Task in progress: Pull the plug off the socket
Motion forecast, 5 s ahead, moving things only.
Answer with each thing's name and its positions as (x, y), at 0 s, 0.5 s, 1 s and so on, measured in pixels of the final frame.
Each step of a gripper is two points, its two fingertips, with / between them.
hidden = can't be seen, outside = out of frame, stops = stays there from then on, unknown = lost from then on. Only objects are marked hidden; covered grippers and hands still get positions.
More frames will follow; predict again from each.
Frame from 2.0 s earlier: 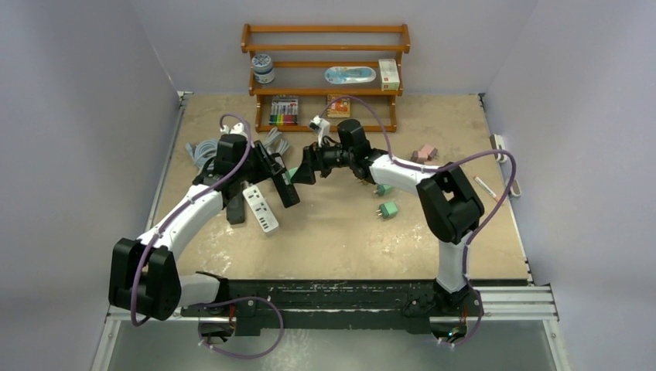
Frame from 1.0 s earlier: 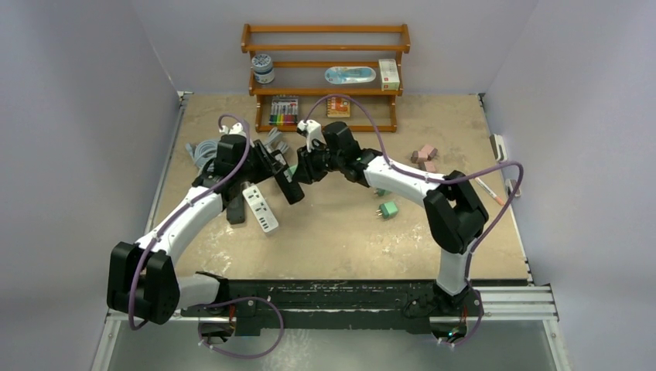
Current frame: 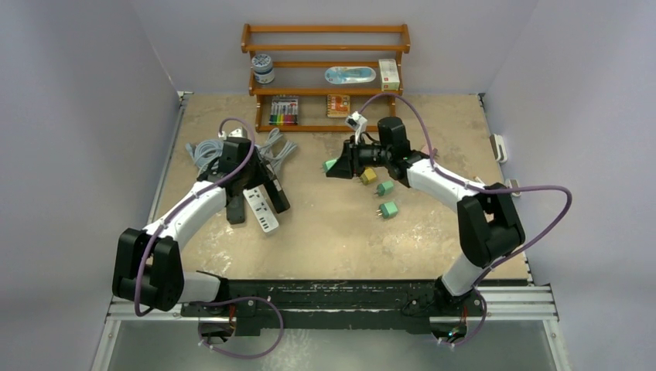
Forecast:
green plug: (330, 166) (346, 177) (355, 193) (359, 199) (360, 203) stops
robot's left gripper: (263, 178)/(271, 174) (264, 175)/(272, 172) (265, 175)/(272, 172) (266, 178)/(273, 175) (266, 179)/(274, 175) (263, 179)/(272, 175) (249, 179)/(267, 171) (236, 172)/(257, 161) (228, 166)/(251, 154) (223, 163)/(250, 148) (222, 162)/(248, 147)
robot's right gripper: (326, 173)/(329, 171) (342, 183)/(345, 181) (353, 198)/(357, 197) (355, 203)/(360, 202) (356, 206)/(361, 206) (357, 208)/(361, 208) stops

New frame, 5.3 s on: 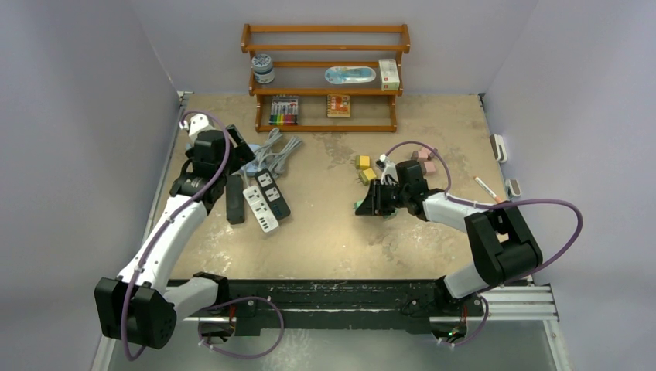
green plug: (359, 206) (360, 205) (364, 202) (369, 200) (363, 204) (359, 206) (358, 207) hidden hidden (373, 201) (373, 201)
robot's right gripper: (357, 211)/(361, 211) (358, 210)/(362, 210) (361, 206)/(365, 206) (366, 201)/(372, 201) (370, 199)/(386, 199) (363, 181)/(384, 177) (340, 207)/(350, 202) (341, 212)/(349, 207) (343, 215)/(353, 210) (336, 192)/(358, 181) (366, 150)/(390, 145)

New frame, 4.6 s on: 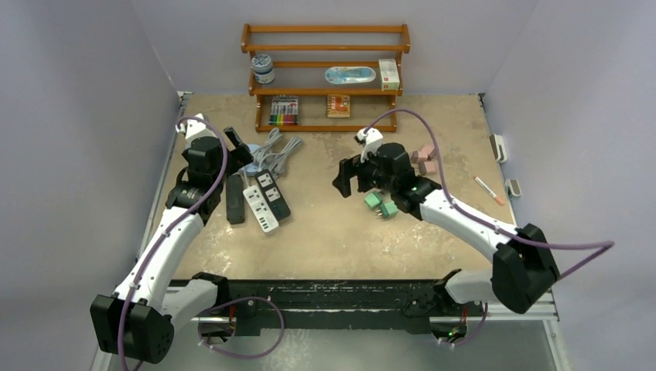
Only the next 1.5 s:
robot's left gripper: (219, 160)/(246, 147) (215, 155)/(242, 140) (198, 151)/(225, 134) (197, 148)/(224, 132)
robot's right gripper: (335, 181)/(358, 169) (380, 142)/(405, 139) (396, 133)/(425, 133) (397, 133)/(425, 133)

